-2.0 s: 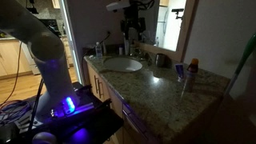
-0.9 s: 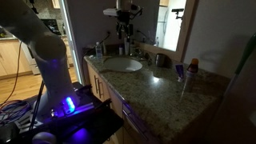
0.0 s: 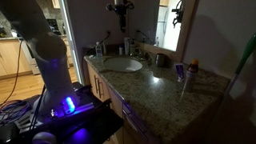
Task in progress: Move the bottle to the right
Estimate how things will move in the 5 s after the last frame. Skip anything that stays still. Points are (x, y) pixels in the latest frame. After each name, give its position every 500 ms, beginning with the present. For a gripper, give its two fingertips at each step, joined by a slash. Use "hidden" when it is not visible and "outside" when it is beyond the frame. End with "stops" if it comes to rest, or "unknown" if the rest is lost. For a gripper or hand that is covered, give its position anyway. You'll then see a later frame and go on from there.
gripper: (124, 32)/(122, 30) (124, 31)/(124, 29) (122, 33)/(125, 32) (124, 33)/(127, 31) (127, 35)/(131, 32) (127, 38)/(131, 36) (130, 41)/(134, 38) (132, 42)/(135, 39) (131, 43)/(134, 40) stops

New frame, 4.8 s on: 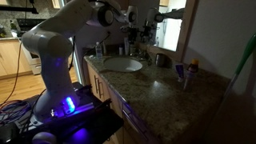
green soap pump bottle: (132, 48) (132, 48) (133, 45) (133, 41) (136, 31) (140, 30) (141, 31) (145, 36) (145, 43) (144, 46) (152, 56)
gripper: (130, 44)/(134, 41) (131, 44)/(133, 42) (132, 44)/(133, 43) (133, 36)/(134, 36) (136, 24)/(137, 24) (140, 22)/(142, 22) (139, 23)/(142, 23) (144, 30)/(147, 29) (145, 34)/(149, 33) (143, 36)/(147, 36) (151, 46)/(155, 47)

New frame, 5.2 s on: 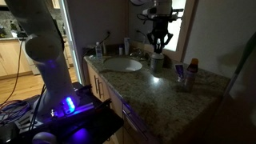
green soap pump bottle: (157, 62) (160, 66) (158, 65) (154, 65) (157, 70) (165, 79) (165, 79) (167, 80) (176, 75) (176, 84) (175, 89)
gripper: (155, 52)/(160, 52) (159, 56)/(163, 57) (158, 56)/(163, 57) (154, 55)/(158, 57) (157, 60)/(162, 62) (166, 68)/(171, 71) (166, 69)/(171, 72) (167, 70)/(171, 72) (176, 64)/(182, 66) (175, 70)/(181, 72) (175, 81)/(180, 84)

